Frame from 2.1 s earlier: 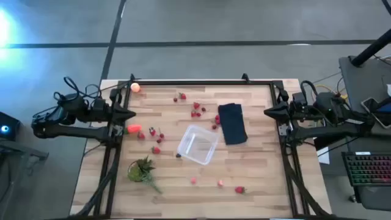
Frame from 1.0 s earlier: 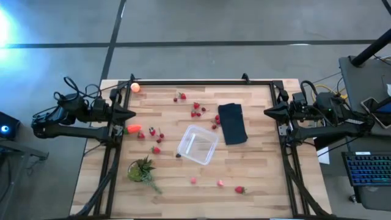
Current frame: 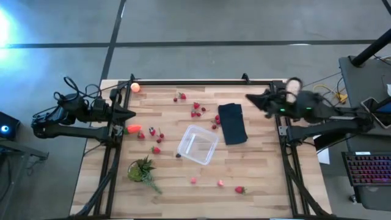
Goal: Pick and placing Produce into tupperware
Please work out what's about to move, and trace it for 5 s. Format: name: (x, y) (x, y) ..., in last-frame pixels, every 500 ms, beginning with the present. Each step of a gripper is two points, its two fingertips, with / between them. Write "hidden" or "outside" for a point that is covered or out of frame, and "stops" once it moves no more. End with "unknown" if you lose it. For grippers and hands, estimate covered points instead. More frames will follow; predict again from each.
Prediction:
robot's right gripper: (244, 97)/(244, 96) (221, 114)/(221, 114) (218, 135)/(218, 135) (253, 165)/(253, 164) (249, 179)/(250, 177) (244, 181)/(247, 171) (237, 191)/(238, 182) (239, 195)/(240, 187) (240, 193)/(241, 185) (239, 191)/(240, 184) (236, 183)/(239, 178)

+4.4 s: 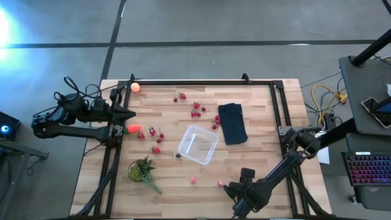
robot's right gripper: (239, 192)/(241, 184) (238, 188)/(240, 182) (213, 154)/(217, 149) (200, 146)/(204, 141) (204, 154)/(209, 146) (221, 185)/(223, 175) (218, 190)/(220, 179) (218, 187)/(220, 179) (219, 183)/(221, 178) (216, 178)/(220, 173) (203, 146)/(207, 143)

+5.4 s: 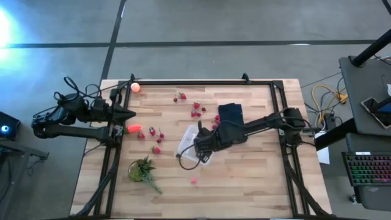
robot's right gripper: (205, 147)/(210, 141) (215, 122)/(223, 118) (215, 114)/(223, 111) (213, 117)/(220, 114) (214, 118)/(219, 116) (213, 119)/(219, 116) (212, 118)/(215, 116) (208, 119)/(210, 118) (213, 118)/(217, 115) (212, 120)/(218, 115) (210, 121)/(215, 116)

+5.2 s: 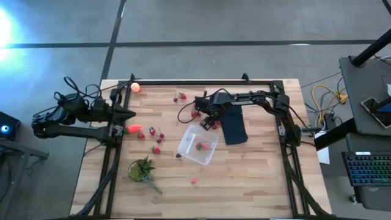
robot's right gripper: (211, 123)/(215, 118) (210, 124)/(213, 121) (211, 123)/(213, 121) (204, 120)/(206, 118) (195, 137)/(197, 135) (194, 132)/(198, 126) (215, 125)/(215, 118) (213, 129)/(212, 122) (214, 131)/(213, 125) stops

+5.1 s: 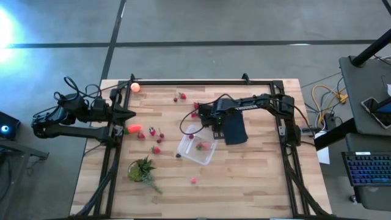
robot's right gripper: (215, 129)/(215, 125) (212, 117)/(212, 114) (204, 145)/(205, 141) (200, 143)/(202, 136) (222, 124)/(223, 116) (220, 125)/(218, 117) (221, 127)/(219, 119) (219, 127)/(217, 120) (219, 125)/(218, 120) (218, 119)/(217, 116) (205, 109)/(206, 105)

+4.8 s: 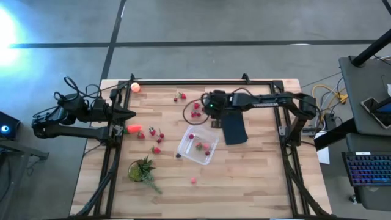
robot's left gripper: (136, 115)/(136, 115) (136, 115)/(136, 115) (136, 115)/(136, 115) (136, 115)/(136, 115) (136, 115)/(136, 115) (136, 115)/(136, 115) (136, 115)/(136, 115) (136, 115)/(136, 115) (133, 111)/(133, 111) (138, 120)/(138, 120) (137, 125)/(137, 125)
robot's right gripper: (210, 113)/(211, 109) (203, 115)/(204, 111) (202, 133)/(203, 130) (200, 139)/(202, 132) (205, 109)/(208, 102) (205, 104)/(209, 98) (203, 107)/(207, 101) (202, 113)/(206, 107) stops

